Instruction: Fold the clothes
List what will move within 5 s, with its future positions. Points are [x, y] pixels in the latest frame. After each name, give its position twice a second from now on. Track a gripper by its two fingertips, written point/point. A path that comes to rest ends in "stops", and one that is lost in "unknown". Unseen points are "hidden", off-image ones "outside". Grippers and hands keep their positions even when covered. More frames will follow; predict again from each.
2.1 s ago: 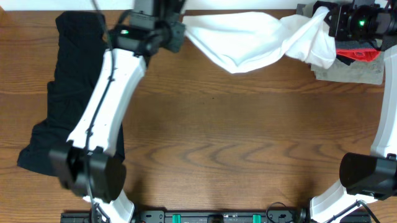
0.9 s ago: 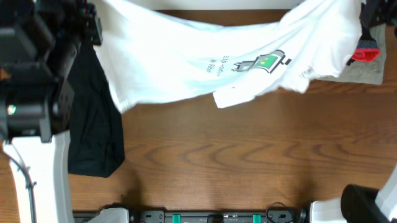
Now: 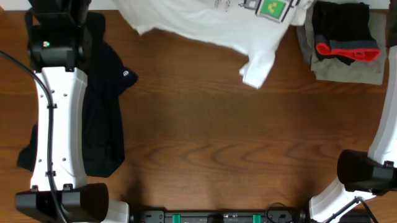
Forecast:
white t-shirt: [220, 20] [226, 35] [223, 69] [220, 85] [218, 87] [218, 88] [218, 89] [218, 90] [216, 97] [212, 105] [211, 121]
robot's left gripper: outside [95, 30]/[95, 30] [100, 88]/[100, 88] [97, 102]/[97, 102] [114, 106]/[115, 106] [148, 123]/[165, 123] [154, 124]/[171, 122] [162, 128]/[163, 128] [151, 142]/[151, 142] [146, 166]/[146, 166] [131, 187]/[156, 175]
robot's right gripper: outside outside [325, 50]/[325, 50] [328, 80]/[328, 80] [320, 99]/[320, 99] [318, 99]/[318, 100] [318, 98]/[318, 99] [318, 98]/[319, 98] [317, 97]/[320, 97] [317, 97]/[320, 97] [316, 93]/[321, 94]

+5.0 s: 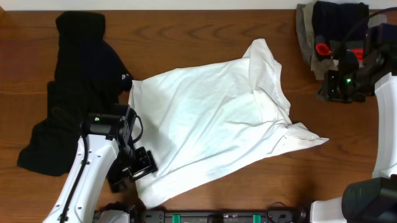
robot's left gripper: [131, 187]/[156, 175] [136, 129]/[162, 117] [140, 93]/[164, 85] [134, 91]/[154, 84] [134, 94]/[154, 88] [133, 97]/[154, 91] stops
robot's right gripper: [316, 93]/[321, 94] [289, 59]/[303, 58] [262, 34]/[273, 31] [250, 48]/[265, 45] [251, 56]/[262, 54] [262, 62]/[262, 62] [256, 95]/[256, 95] [228, 120]/[237, 114] [251, 78]/[267, 75] [242, 82]/[254, 83] [251, 59]/[251, 59]

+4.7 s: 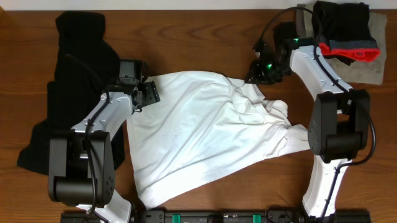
robot's left gripper: [133, 99]/[154, 93] [133, 99]/[153, 93] [133, 99]/[153, 93] [133, 99]/[154, 93] [131, 99]/[151, 93] [121, 103]/[139, 93] stops
robot's right gripper: [247, 80]/[249, 80] [253, 36]/[253, 36] [243, 68]/[243, 68] [267, 73]/[279, 71] [258, 57]/[272, 50] [234, 86]/[237, 84] [226, 108]/[239, 102] [238, 100]/[246, 98] [239, 99]/[253, 97] [249, 96]/[262, 95] [253, 85]/[265, 82]

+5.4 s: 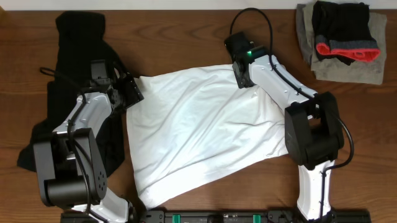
robot's left gripper: [121, 103]/[140, 93] [120, 95]/[138, 88] [131, 73]/[151, 74] [135, 75]/[153, 78] [139, 79]/[146, 81] [142, 78]/[143, 78] [149, 71]/[150, 71] [153, 84]/[172, 89] [142, 71]/[163, 76] [141, 76]/[159, 79] [146, 77]/[155, 79]
robot's right gripper: [254, 78]/[259, 77] [256, 73]/[256, 73] [260, 65]/[260, 65] stops

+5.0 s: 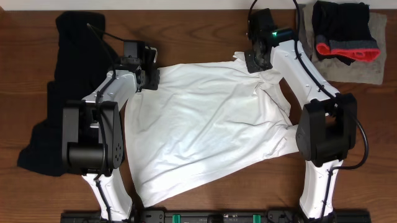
white t-shirt: [207, 120] [206, 118] [202, 110] [197, 99] [193, 87] [196, 95] [200, 102] [203, 110] stops
robot's left gripper: [146, 77]/[155, 79] [149, 77]/[150, 77] [123, 37]/[124, 37] [108, 22]/[109, 22] [99, 29]/[101, 29] [108, 59]/[108, 59] [107, 86]/[108, 86] [106, 90]/[107, 90] [108, 90]/[109, 90] [108, 90]/[109, 90] [102, 93]/[116, 90]
robot's right gripper: [260, 64]/[260, 64] [260, 64]/[260, 64] [264, 45]/[264, 45] [284, 13]/[284, 13] [292, 23]/[292, 23] [297, 52]/[297, 52] [301, 76]/[301, 76] [297, 80]/[297, 80] [262, 78]/[262, 78] [259, 92]/[259, 92] [260, 89]/[269, 88]

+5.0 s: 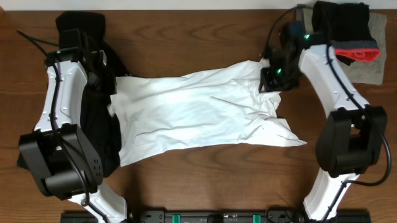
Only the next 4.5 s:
robot's left gripper: [102, 93]/[116, 90] [93, 104]/[118, 96] [104, 140]/[131, 125] [123, 157]/[140, 143] [124, 163]/[140, 151] [125, 157]/[137, 148] [133, 150]/[134, 149] stops
robot's right gripper: [260, 89]/[269, 88] [265, 82]/[275, 81] [283, 85]/[296, 86] [274, 105]/[285, 106] [271, 106]/[282, 108] [270, 106]/[282, 108] [270, 111]/[281, 113] [253, 123]/[263, 123] [252, 123]/[262, 123] [256, 129]/[260, 129]

